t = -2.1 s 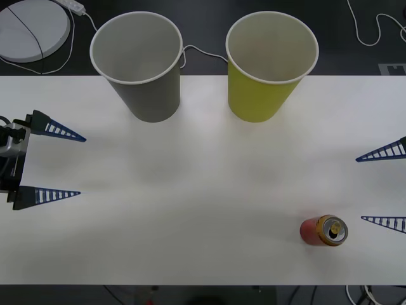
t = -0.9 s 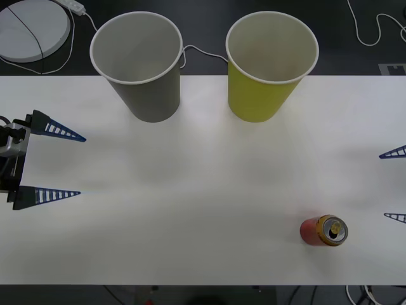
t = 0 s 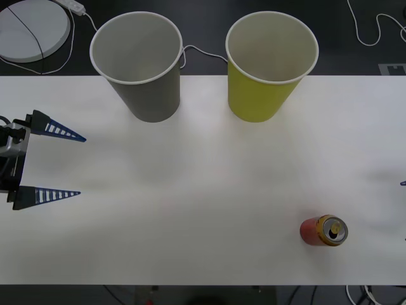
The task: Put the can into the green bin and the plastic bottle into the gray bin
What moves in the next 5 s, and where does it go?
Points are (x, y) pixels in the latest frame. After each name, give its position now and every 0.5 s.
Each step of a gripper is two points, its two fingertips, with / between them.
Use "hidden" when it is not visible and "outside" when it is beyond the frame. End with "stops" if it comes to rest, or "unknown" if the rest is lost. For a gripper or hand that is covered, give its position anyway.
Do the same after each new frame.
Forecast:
red and orange drink can: (324, 231) (324, 231) (324, 231) (324, 231) (324, 231) (324, 231) (324, 232) (326, 230) (336, 217) (346, 204) (360, 186)
robot's right gripper: outside/(402, 185) (396, 249)/(395, 200) (369, 256)/(373, 210) (342, 257)/(349, 214) (321, 253)/(330, 212) (309, 253)/(319, 212) (307, 243)/(313, 219) (308, 234)/(311, 224) (317, 223)/(318, 212) (330, 211)/(330, 200) (341, 195)/(343, 184)

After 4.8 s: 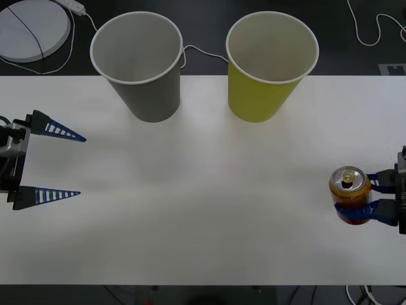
red and orange drink can: (351, 195) (374, 172) (385, 128) (370, 76) (325, 39) (287, 17) (283, 17) (252, 65) (260, 70) stops
robot's right gripper: (334, 202)/(335, 191) (355, 180)/(357, 170) (377, 138)/(382, 132) (354, 89)/(360, 82) (308, 49)/(314, 41) (273, 27)/(280, 20) (273, 20)/(281, 11) (273, 28)/outside (303, 43)/(325, 9) (332, 77)/(345, 37) (361, 136)/(359, 85)

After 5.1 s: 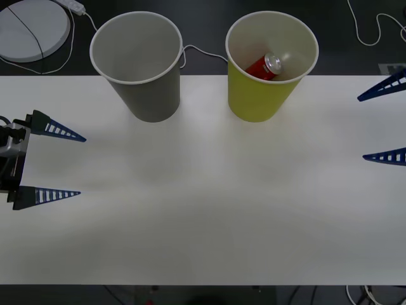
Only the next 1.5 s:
robot's right gripper: (366, 153)/(360, 99) (376, 198)/(364, 141) (378, 216)/(366, 161) (362, 221)/(354, 168)

